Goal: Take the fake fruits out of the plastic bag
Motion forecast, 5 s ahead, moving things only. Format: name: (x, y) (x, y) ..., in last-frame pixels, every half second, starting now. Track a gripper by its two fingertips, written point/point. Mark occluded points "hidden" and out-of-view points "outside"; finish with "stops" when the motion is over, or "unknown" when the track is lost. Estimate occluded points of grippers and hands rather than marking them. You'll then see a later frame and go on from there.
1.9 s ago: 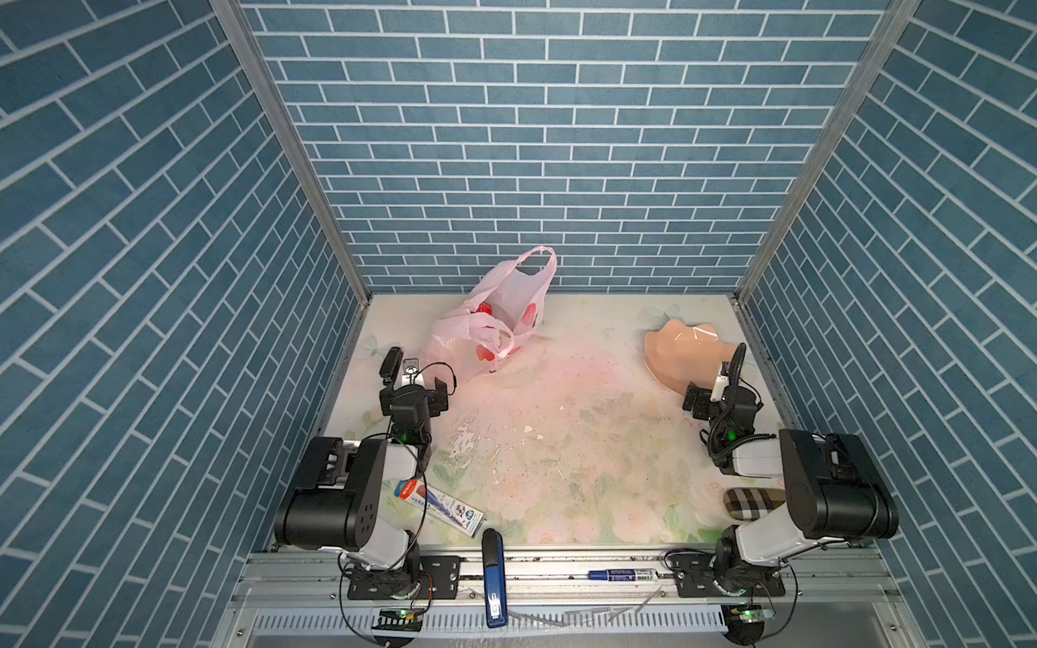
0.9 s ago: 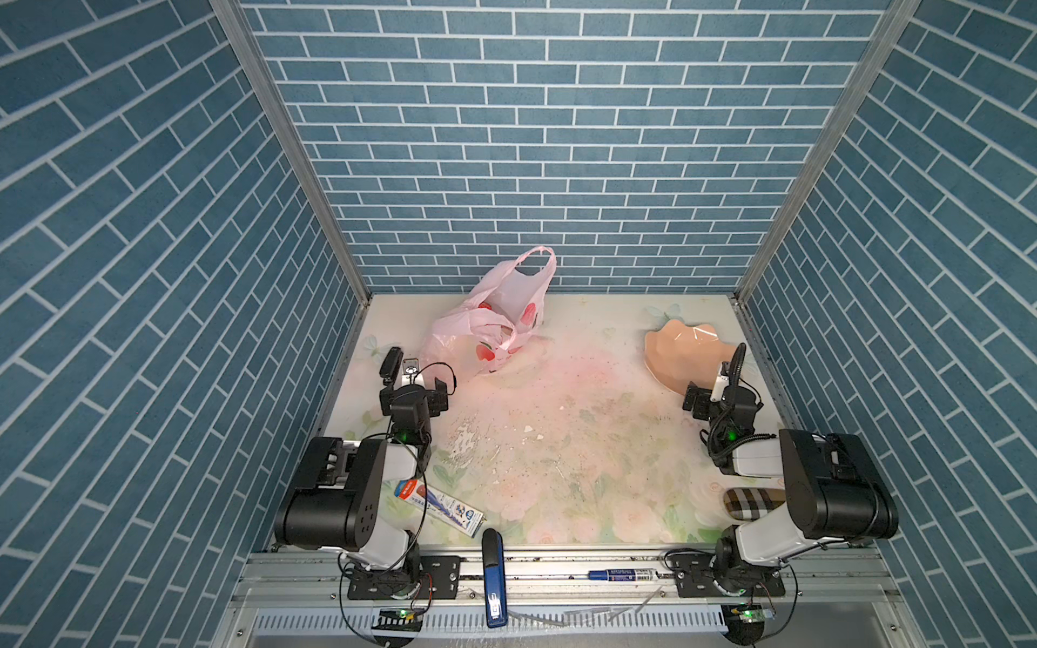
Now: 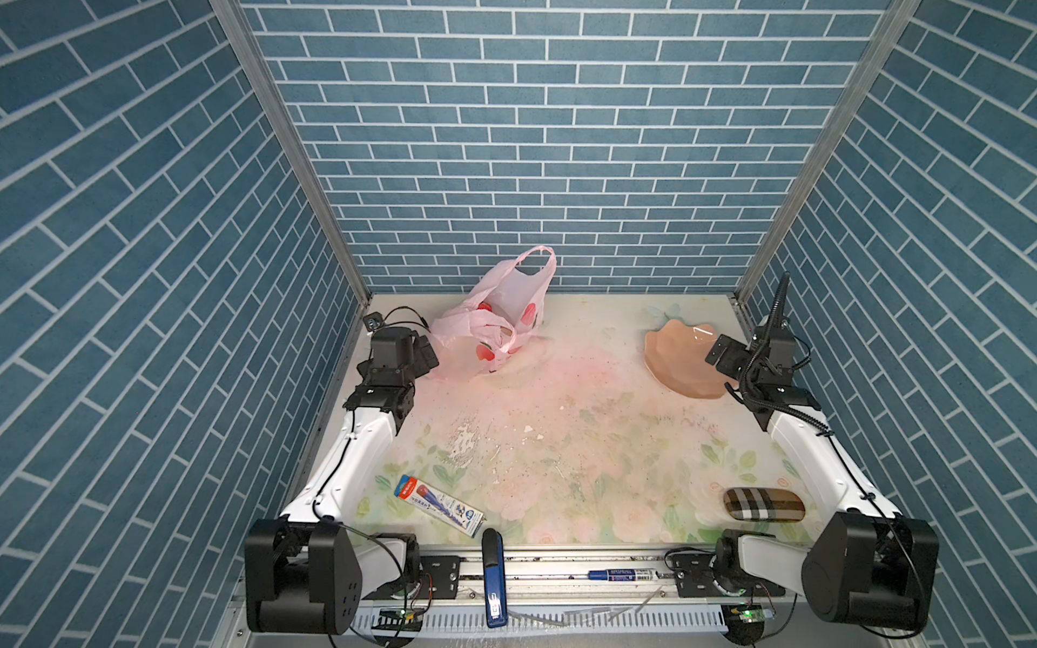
peach scalloped bowl: (692, 358) (692, 358) (692, 358) (677, 352) (646, 376) (624, 405) (616, 423) (613, 431) stops
robot's left gripper: (379, 361)/(420, 343) (384, 347)/(428, 330) (392, 355)/(438, 344) (397, 355)/(442, 345) (408, 355)/(451, 345) (413, 355)/(455, 345) (420, 350)/(461, 340) (447, 329)/(491, 330) (472, 319)/(515, 328) (500, 327)/(527, 337) (496, 335)/(500, 336)
robot's right gripper: (719, 343)/(758, 363) (720, 383)/(749, 404) (706, 382)/(724, 399) (706, 377)/(707, 378) (689, 388)/(690, 389) (663, 423)/(664, 424) (645, 444)/(646, 445) (644, 459)/(653, 465) (649, 437)/(669, 447) (663, 425)/(685, 436) (639, 403)/(658, 409)

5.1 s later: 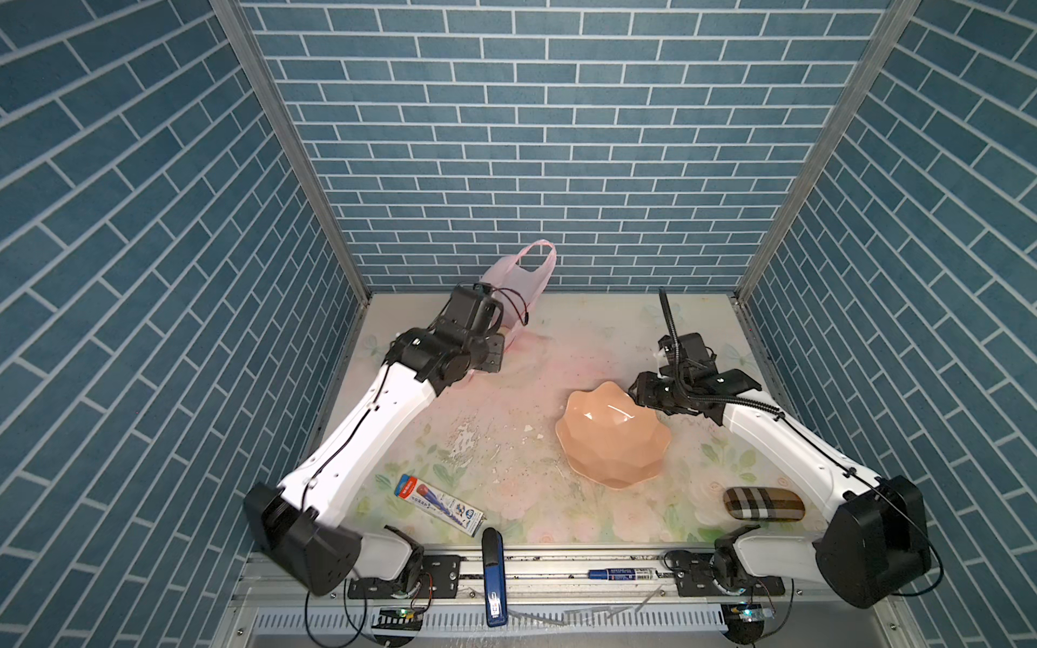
pink plastic bag: (497, 313) (494, 348) (478, 386) (480, 393) (484, 405) (485, 401) (491, 395) (490, 394) (488, 393) (488, 391) (495, 386)
cream pear with stem: hidden (504, 366) (504, 395) hidden (504, 398) (503, 397) (509, 397) stops
green spotted fruit: hidden (476, 376) (473, 402) (473, 402) (473, 402) (474, 402) (481, 402) hidden hidden hidden (483, 397)
yellow banana: hidden (481, 360) (478, 387) (480, 386) hidden (481, 386) hidden hidden hidden hidden (491, 382)
red apple: hidden (497, 337) hidden (483, 374) hidden hidden (507, 360) hidden hidden hidden hidden
robot's left gripper: (486, 345)/(489, 345) (453, 404)/(455, 404) (434, 446)/(436, 446) (440, 441)/(441, 441) (446, 444)/(448, 443) (449, 450)/(450, 449) (453, 459)/(455, 458) (461, 461)/(462, 461) (463, 465)/(465, 464) (463, 465)/(465, 465) (460, 441)/(461, 441)
robot's right gripper: (630, 393)/(648, 398) (541, 368)/(556, 362) (477, 384)/(487, 378) (497, 415)/(507, 409) (513, 455)/(522, 447) (501, 425)/(516, 414) (496, 384)/(529, 380) (491, 383)/(525, 386) (492, 385)/(522, 388) stops

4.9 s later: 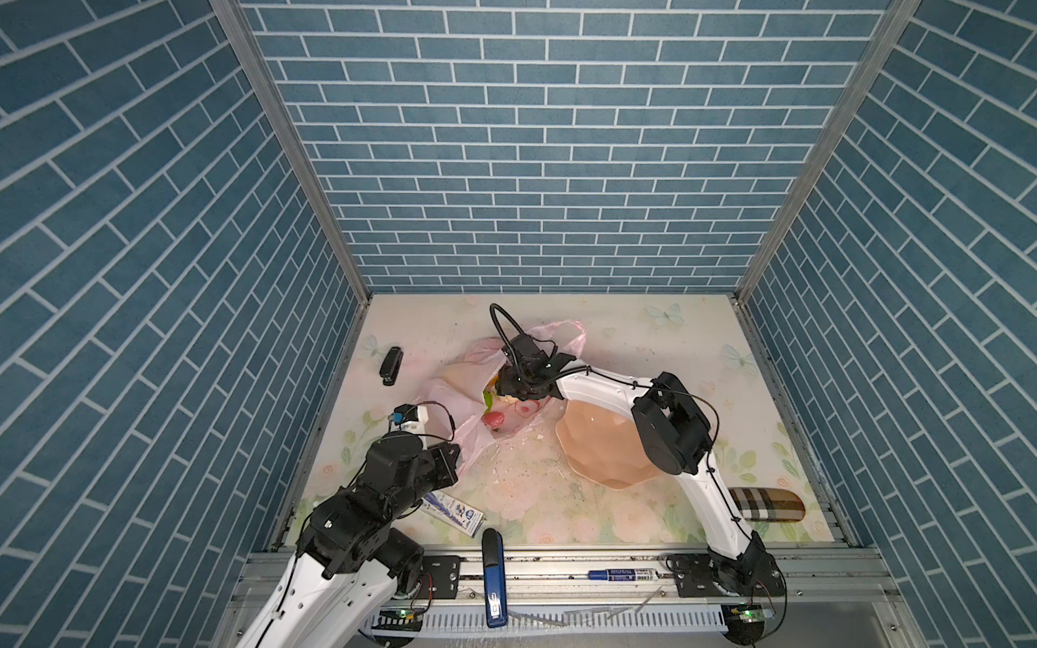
pink plastic bag: (491, 387) (510, 379) (510, 376) (510, 375) (510, 374) (510, 374) (510, 374) (510, 374) (510, 374) (507, 378) (499, 387)
cream pear with stem: (507, 390) (506, 384) (522, 376) (591, 361) (615, 403) (607, 420) (603, 429) (603, 432) (607, 434) stops
robot's left gripper: (459, 449)/(460, 448) (466, 414)/(467, 414) (460, 409)/(462, 408) (459, 405)/(461, 404) (458, 401)/(460, 401) (458, 401)/(459, 401) (458, 402)/(459, 401) (460, 403)/(461, 402) (460, 402)/(461, 402) (461, 415)/(463, 414) (459, 437)/(461, 437)
robot's right gripper: (497, 384)/(518, 387) (500, 380)/(522, 379) (514, 374)/(537, 368) (586, 344)/(610, 341) (620, 405)/(643, 406) (600, 414)/(621, 417) (598, 424)/(618, 428) (598, 425)/(618, 430) (602, 426)/(630, 432) (619, 416)/(642, 418) (541, 371)/(551, 365)

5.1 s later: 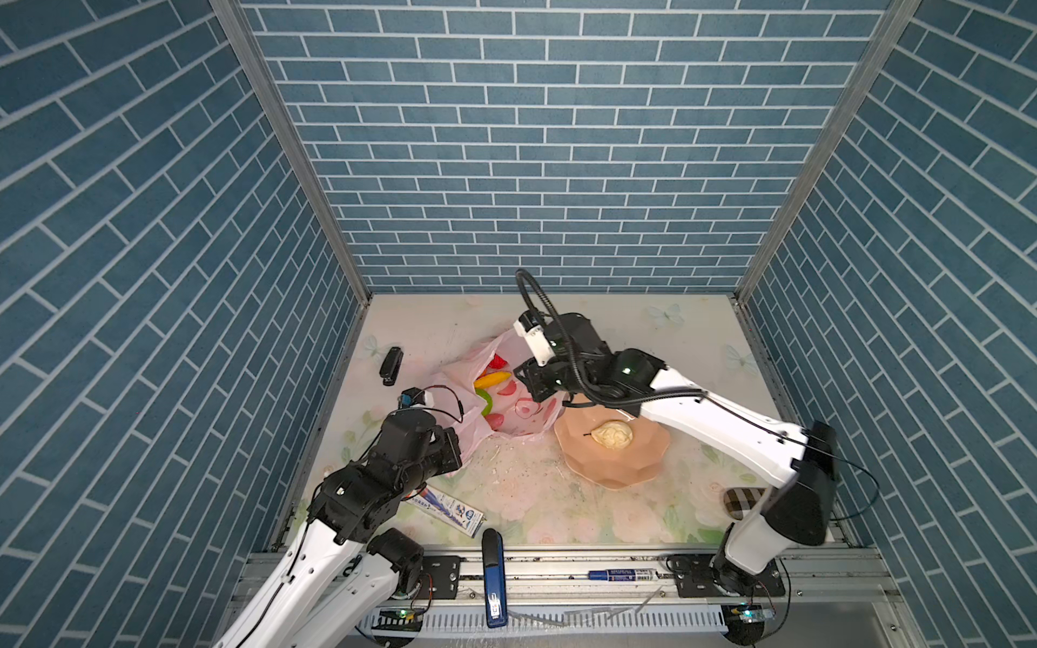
pink plastic bag: (497, 389) (491, 394) (486, 405) (483, 403) (479, 401) (474, 400) (473, 399) (484, 394) (499, 393) (514, 400) (519, 402)
green spotted fruit: (480, 402) (480, 405) (480, 407) (478, 405) (477, 403) (475, 403) (475, 402) (480, 398) (492, 397) (503, 391) (503, 383)
yellow banana: (493, 379) (493, 386) hidden hidden (483, 389) hidden hidden hidden hidden (531, 415) (530, 415)
small orange: (488, 368) hidden hidden hidden hidden hidden hidden (476, 366) (483, 370) (523, 389) (543, 399)
red apple: (497, 361) hidden (507, 373) (503, 362) (499, 356) hidden hidden (484, 355) hidden (557, 397) (556, 394)
robot's left gripper: (457, 439)/(458, 438) (435, 455)/(437, 455) (431, 465)/(432, 464) (429, 469)/(430, 468) (430, 480)/(431, 480) (433, 481)/(434, 480) (433, 479)/(434, 479) (438, 458)/(440, 457) (452, 414)/(454, 414) (451, 409)/(453, 408) (447, 406)/(448, 405)
robot's right gripper: (517, 371)/(525, 367) (497, 416)/(502, 412) (500, 457)/(505, 450) (484, 433)/(505, 416) (464, 416)/(491, 400) (458, 407)/(485, 395) (465, 408)/(485, 400) (471, 408)/(491, 399) (477, 406)/(497, 394) (494, 394)/(513, 380) (492, 394)/(510, 381)

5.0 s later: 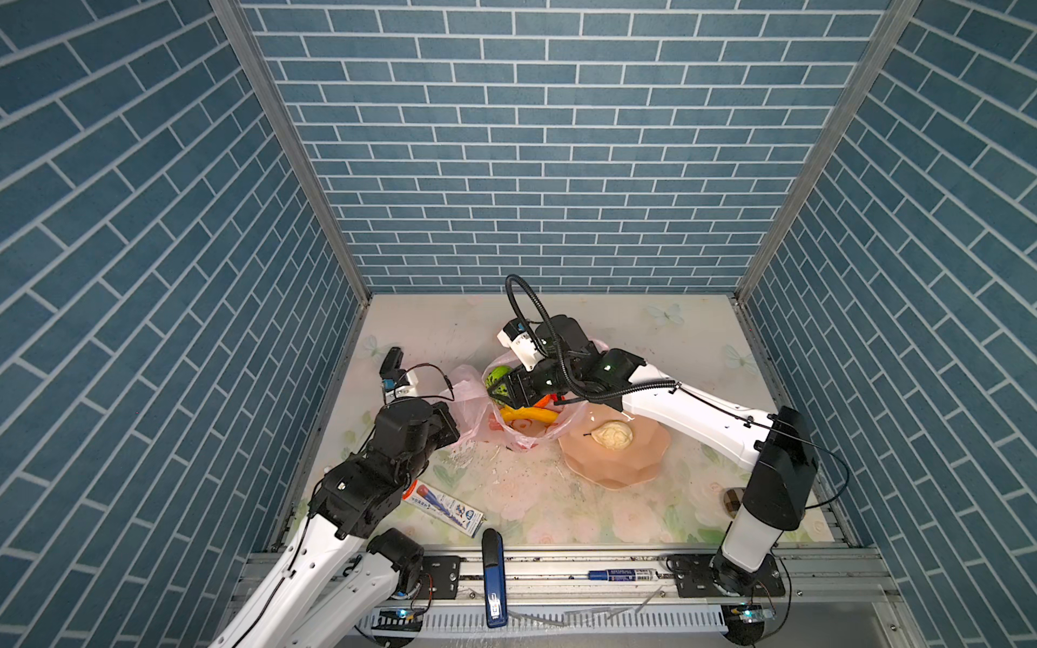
pink plastic bag: (518, 402) (507, 395) (492, 401) (498, 397) stops
green spotted fruit: (502, 382) (467, 372) (462, 356) (528, 328) (583, 318) (608, 356) (600, 385) (595, 401) (596, 414) (598, 422) (598, 426)
small orange: (543, 399) (533, 394) (515, 397) stops
red apple: (556, 394) (549, 391) (536, 385) stops
robot's left gripper: (446, 406)/(448, 405) (412, 401)/(413, 401) (400, 409)/(402, 409) (412, 405)/(414, 405) (426, 404)/(428, 403) (429, 405)/(431, 404) (429, 406)/(431, 406) (429, 407)/(431, 406) (430, 408)/(432, 407) (429, 409)/(431, 408) (432, 417)/(434, 417)
robot's right gripper: (490, 392)/(508, 380) (451, 378)/(466, 369) (437, 370)/(450, 363) (472, 364)/(485, 352) (583, 308)/(603, 304) (601, 350)/(623, 349) (583, 390)/(604, 387) (583, 408)/(604, 405) (584, 416)/(605, 412) (582, 415)/(608, 411) (604, 392)/(629, 388)

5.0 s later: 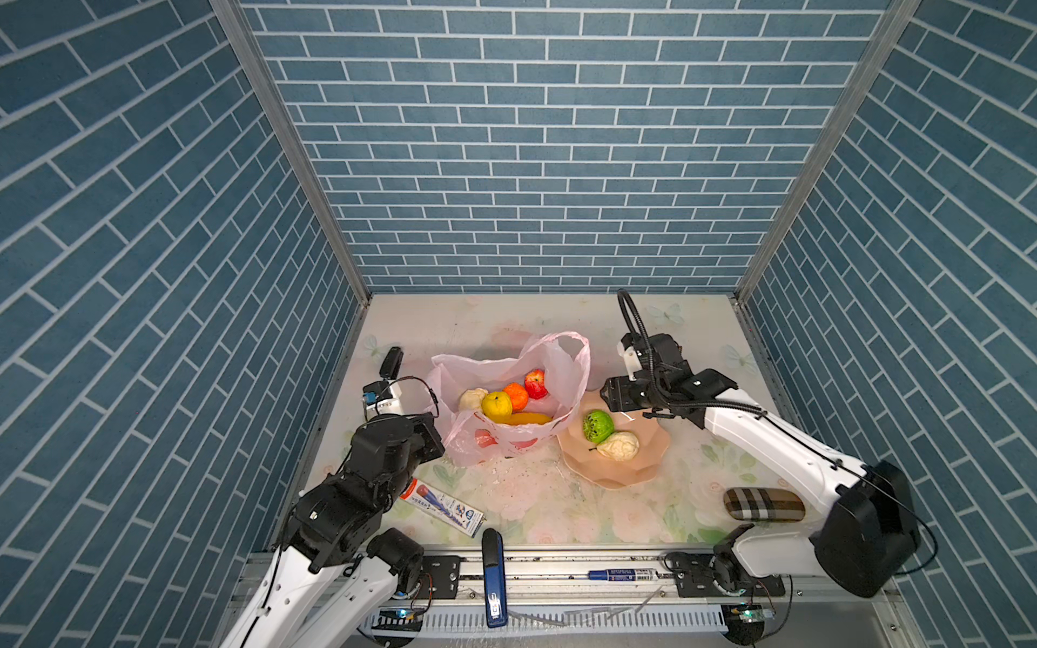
pink plastic bag: (506, 397) (504, 397) (501, 405) (501, 405) (504, 405) (504, 407) (501, 416) (505, 428) (499, 428) (496, 420) (495, 414)
robot's left gripper: (431, 416)/(433, 415) (443, 443)/(444, 443) (446, 451)/(447, 450) (444, 452)/(446, 452) (446, 447)/(448, 447) (446, 448)/(448, 447) (442, 461)/(443, 460) (437, 464)/(438, 463) (429, 485)/(430, 484) (436, 492)/(437, 492) (441, 488)/(442, 487)
robot's right gripper: (601, 394)/(627, 391) (559, 350)/(579, 338) (493, 369)/(508, 352) (503, 366)/(520, 348) (509, 324)/(525, 308) (476, 380)/(481, 376) (517, 454)/(521, 450) (525, 487)/(529, 482) (510, 436)/(522, 424) (491, 417)/(518, 402) (483, 405)/(511, 392)

